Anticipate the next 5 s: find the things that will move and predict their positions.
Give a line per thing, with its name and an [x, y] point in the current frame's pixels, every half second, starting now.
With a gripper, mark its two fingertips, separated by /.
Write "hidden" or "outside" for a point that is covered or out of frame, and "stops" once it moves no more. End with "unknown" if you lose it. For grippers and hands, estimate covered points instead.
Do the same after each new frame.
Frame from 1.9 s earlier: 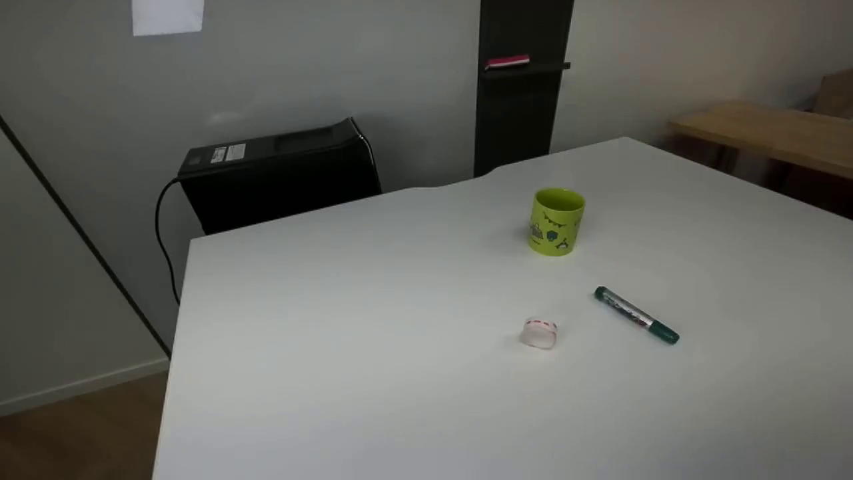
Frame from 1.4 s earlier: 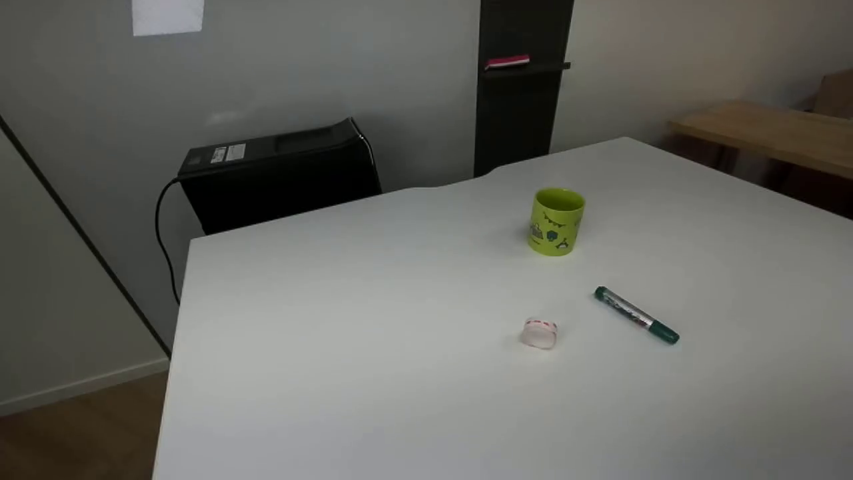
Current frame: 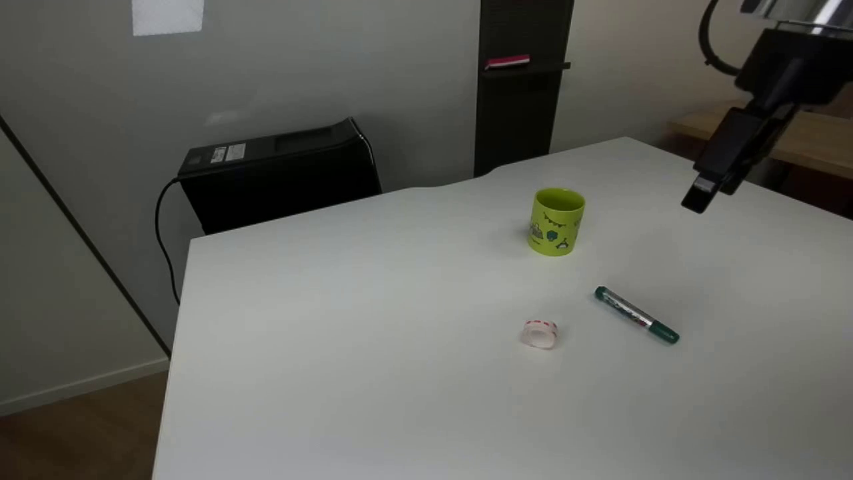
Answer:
gripper: [724, 189]/[697, 206] [653, 215]/[627, 239] [678, 251]/[642, 279] [692, 274]/[651, 300] [691, 274]/[650, 299] [685, 264]/[647, 290] [657, 257]/[621, 280] [632, 260]/[598, 283] [625, 264]/[590, 289] [630, 270]/[591, 294] [625, 275]/[586, 298]

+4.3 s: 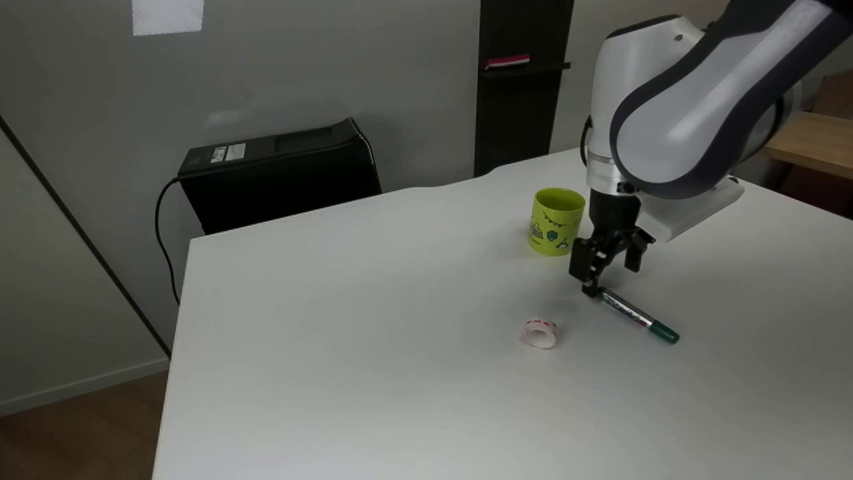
green marker: [637, 315] [637, 315] [637, 315] [637, 315] [640, 313] [646, 298] [650, 271] [656, 222] [653, 173] [631, 146] [607, 133]
gripper: [629, 269]/[591, 293] [626, 271]/[586, 295] [628, 281]/[589, 304] [625, 290]/[597, 307] [618, 294]/[607, 300] [626, 285]/[615, 291] [628, 257]/[617, 262] [633, 211]/[622, 217] [640, 151]/[629, 157] [625, 113]/[613, 117] [600, 113]/[588, 115]

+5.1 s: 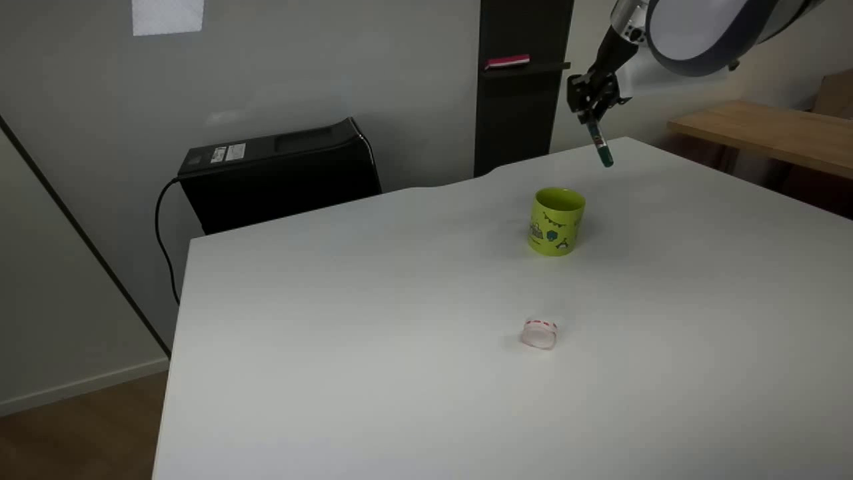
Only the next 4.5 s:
green marker: [598, 140] [565, 151] [550, 164] [546, 176] [546, 189] [545, 201] [542, 208] stops
gripper: [591, 119]/[579, 120] [563, 130]/[551, 131] [549, 143]/[537, 144] [543, 156]/[531, 157] [544, 167]/[532, 168] [548, 176]/[532, 178] [567, 174]/[528, 180] [570, 161]/[524, 169] [574, 163]/[527, 172] [583, 174]/[537, 184]

